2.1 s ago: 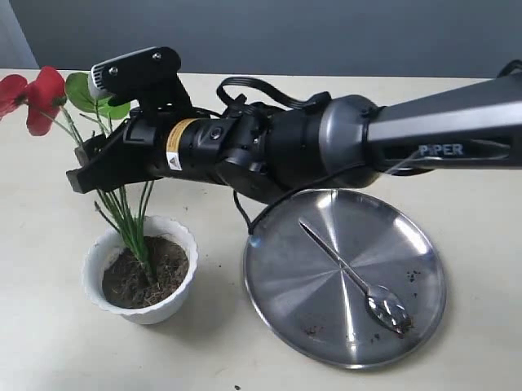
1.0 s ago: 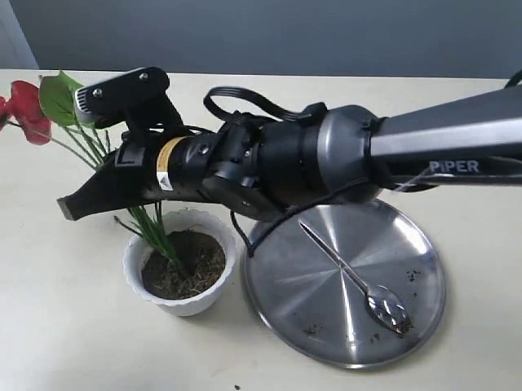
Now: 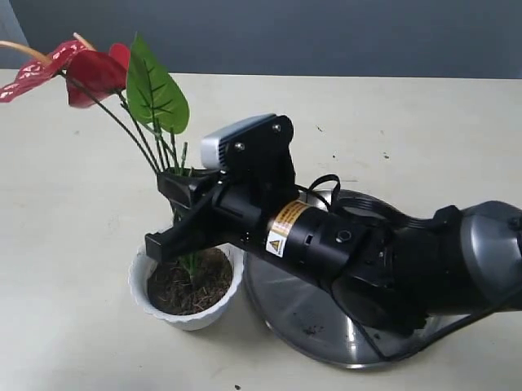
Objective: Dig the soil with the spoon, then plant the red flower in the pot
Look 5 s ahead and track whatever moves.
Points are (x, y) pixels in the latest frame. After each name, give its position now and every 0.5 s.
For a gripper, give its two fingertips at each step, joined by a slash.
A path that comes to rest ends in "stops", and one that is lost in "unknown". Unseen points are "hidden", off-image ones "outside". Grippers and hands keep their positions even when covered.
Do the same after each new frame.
red flower with green stems and leaf: (110, 147) (110, 161) (115, 151) (121, 155) (121, 165) (123, 167) (122, 167) (117, 169) (106, 188) (96, 214) (100, 198)
robot's right gripper: (161, 185)/(165, 183) (146, 217)/(151, 215) (171, 218)/(175, 217) (170, 240)/(174, 237) (162, 248)/(166, 245) (162, 249)/(166, 246) (164, 247)/(168, 244) (166, 246)/(170, 244) (171, 292)/(193, 278) (176, 282)/(203, 266) (182, 261)/(220, 242)

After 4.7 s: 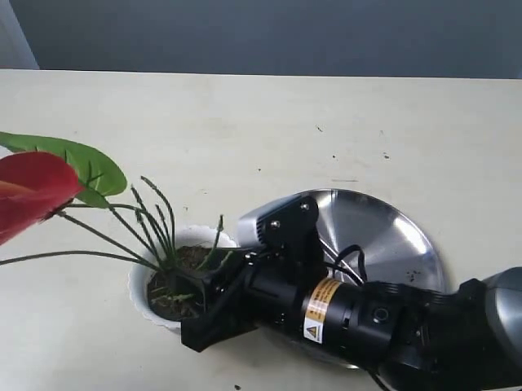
red flower with green stems and leaf: (95, 214) (104, 187) (115, 169) (112, 176) (110, 183) (107, 179) (100, 183) (96, 189) (93, 190) stops
robot's right gripper: (173, 281)/(211, 260) (182, 259)/(221, 241) (194, 252)/(233, 236) (183, 266)/(233, 241) (187, 269)/(237, 242) (182, 264)/(234, 239) (171, 264)/(224, 238) (174, 264)/(228, 238) (167, 217)/(225, 192) (202, 167)/(263, 144) (170, 149)/(234, 120)

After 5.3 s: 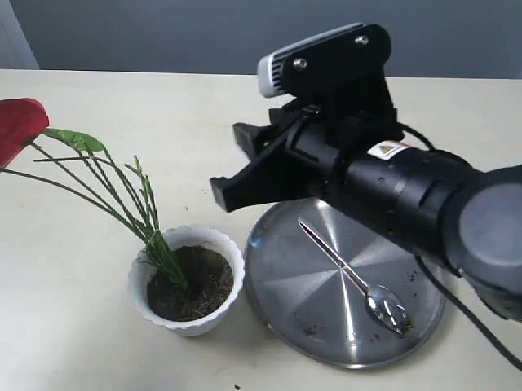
robot's right gripper: (240, 132)/(275, 116) (455, 112)/(455, 112) (502, 116)/(502, 116) outside outside outside outside stops

